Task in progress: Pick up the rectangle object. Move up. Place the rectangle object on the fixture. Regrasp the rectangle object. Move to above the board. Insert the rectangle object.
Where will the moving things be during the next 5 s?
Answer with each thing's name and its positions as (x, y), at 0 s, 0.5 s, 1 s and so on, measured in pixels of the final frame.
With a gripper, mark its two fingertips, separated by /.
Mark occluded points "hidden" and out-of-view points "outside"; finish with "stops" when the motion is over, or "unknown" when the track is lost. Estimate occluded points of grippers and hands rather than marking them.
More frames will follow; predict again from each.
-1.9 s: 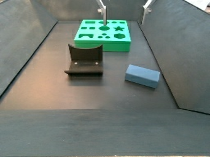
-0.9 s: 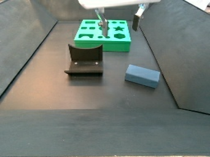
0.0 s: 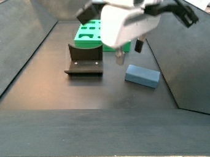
blue rectangular block: (142, 76) (142, 76) (142, 76) (142, 76) (141, 76) (140, 75) (140, 71) (143, 60) (144, 48) (138, 36) (133, 25)
gripper: (121, 63)/(136, 52) (128, 75)/(138, 63) (131, 83)/(139, 69) (133, 86)/(141, 72) (133, 81)/(137, 75) (132, 79)/(136, 73) (133, 76)/(137, 71) (135, 66)/(139, 60) (137, 51)/(142, 46) (142, 33)/(146, 29) (129, 25)/(138, 22)

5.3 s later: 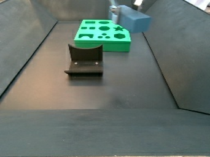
blue rectangular block: (129, 18) (114, 17) (101, 16) (88, 15) (84, 15) (85, 25) (85, 45) (85, 52) (84, 55) stops
gripper: (118, 23)/(129, 21) (104, 21)/(118, 21) (93, 18)/(106, 19) (82, 16)/(95, 17) (77, 14)/(90, 15) (79, 21)/(91, 22) (79, 42)/(90, 42) (79, 54)/(89, 54) (73, 53)/(96, 53) (69, 39)/(94, 39) (67, 21)/(94, 21)

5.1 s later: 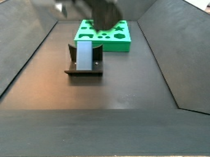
gripper: (67, 17)/(94, 17) (69, 4)/(96, 3) (69, 6)/(96, 4) (69, 7)/(97, 4) (69, 6)/(98, 4) (68, 4)/(98, 3) (69, 7)/(98, 5) (73, 30)/(100, 27) (75, 46)/(99, 44) (75, 54)/(98, 52) (81, 53)/(91, 52)

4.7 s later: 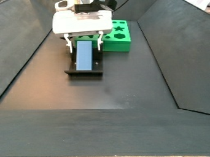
blue rectangular block: (84, 56) (82, 51) (70, 30) (60, 10) (51, 0) hidden hidden hidden hidden hidden hidden
gripper: (75, 54)/(98, 52) (77, 47)/(88, 47) (65, 28)/(77, 27) (54, 7)/(67, 6) outside outside outside outside outside outside outside

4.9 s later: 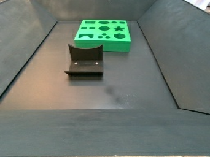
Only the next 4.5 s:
blue rectangular block: hidden (104, 0) (100, 1) (95, 2) (91, 6) (88, 9) (88, 10) (89, 11) (90, 12) (90, 13)
gripper: outside outside outside outside (86, 2)/(94, 2) (83, 5)/(90, 5) (84, 8)/(91, 7) (84, 8)/(92, 8) (84, 8)/(92, 8) (86, 10)/(93, 10)

